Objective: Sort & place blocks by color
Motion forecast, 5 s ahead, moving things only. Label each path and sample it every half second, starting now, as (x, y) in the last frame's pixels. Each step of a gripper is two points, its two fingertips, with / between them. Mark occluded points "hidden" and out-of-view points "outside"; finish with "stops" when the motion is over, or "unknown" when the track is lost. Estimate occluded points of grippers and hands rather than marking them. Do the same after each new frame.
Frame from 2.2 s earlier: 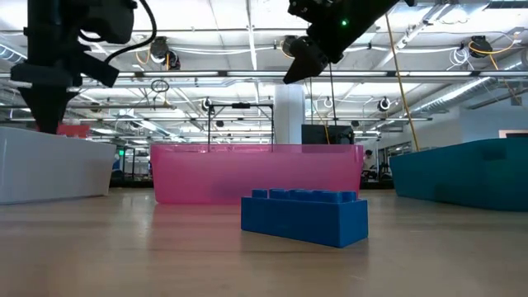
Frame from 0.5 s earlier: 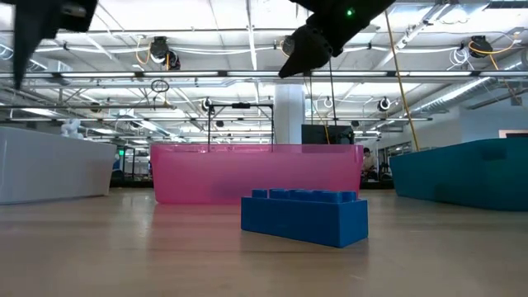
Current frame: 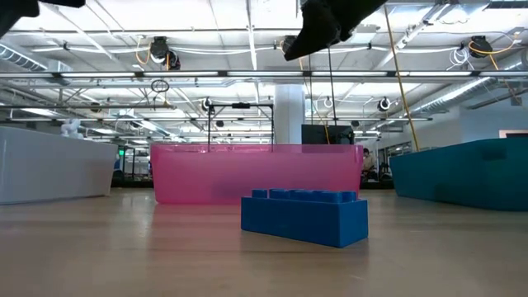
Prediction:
red block: hidden hidden hidden hidden hidden hidden (90, 72) (108, 87) (115, 78) (111, 61) (98, 66)
robot's left gripper: outside outside outside outside outside (23, 115)/outside (89, 80)/(67, 78) (100, 88)/(92, 92) (108, 81)/(104, 83) (102, 68)/(101, 67) (98, 61)/(100, 60)
robot's right gripper: (291, 57)/(298, 55) (301, 34)/(307, 38) outside outside outside outside outside outside outside stops

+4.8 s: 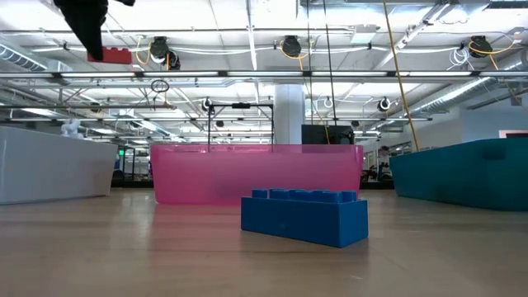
red block: (110, 55) (76, 89) (58, 106) hidden hidden hidden hidden hidden hidden hidden hidden
robot's left gripper: (100, 63)/(100, 62) (78, 79)/(81, 78) (36, 113)/(34, 116) (61, 117)/(61, 118) (113, 120)/(102, 115) (94, 158)/(83, 161) (101, 157)/(95, 160) (129, 121)/(125, 122) (206, 59)/(206, 55) outside (182, 4)/outside
robot's right gripper: outside outside outside outside outside outside outside outside outside outside (278, 40)/(285, 49)

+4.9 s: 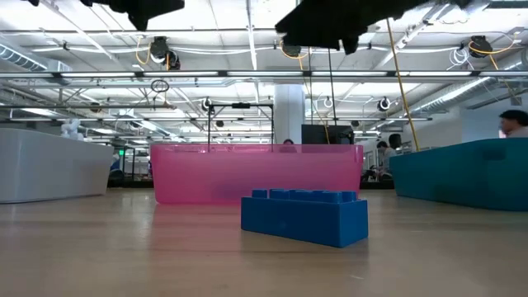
blue block: (304, 217) (304, 217) (304, 217) (304, 217) (304, 217) (304, 217) (287, 219) (322, 215) (357, 212) (378, 210) (374, 210)
robot's left gripper: (185, 3)/outside outside outside outside outside outside outside outside outside outside outside
robot's right gripper: (280, 28)/(287, 39) (264, 29)/(271, 45) (232, 14)/(256, 65) outside/(292, 44) (291, 58)/(328, 93) (308, 127)/(347, 146) (301, 155)/(336, 169) (389, 160)/(401, 157) (392, 91)/(408, 101) (399, 119)/(418, 125) (386, 182)/(405, 185)

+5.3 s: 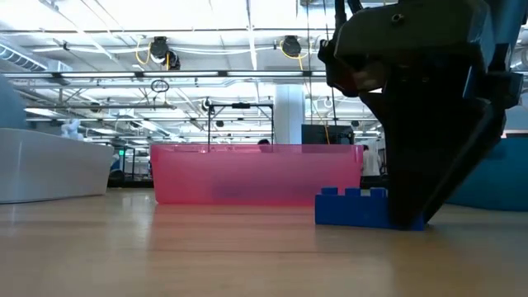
blue block: (370, 210) (366, 208) (332, 161) (303, 107) (283, 91) (268, 104) (264, 143) (263, 194) stops
robot's right gripper: (394, 192)/(411, 192) (393, 194)/(408, 193) (357, 164)/(373, 168) (318, 85)/(334, 98) (302, 82)/(317, 92) (283, 108)/(295, 111) (280, 117)/(297, 121) (302, 65)/(314, 80) outside/(234, 11) outside/(230, 11) (285, 18)/(296, 58)

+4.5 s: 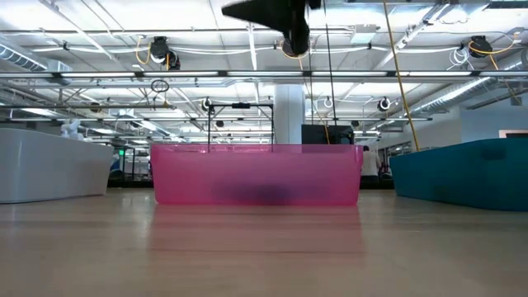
robot's right gripper: outside/(230, 11) (285, 18)/(296, 58) outside outside outside outside outside outside outside outside outside

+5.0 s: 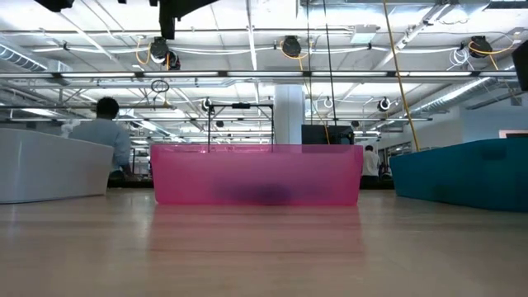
robot's right gripper: outside outside outside outside outside outside outside outside outside outside outside/(520, 71)

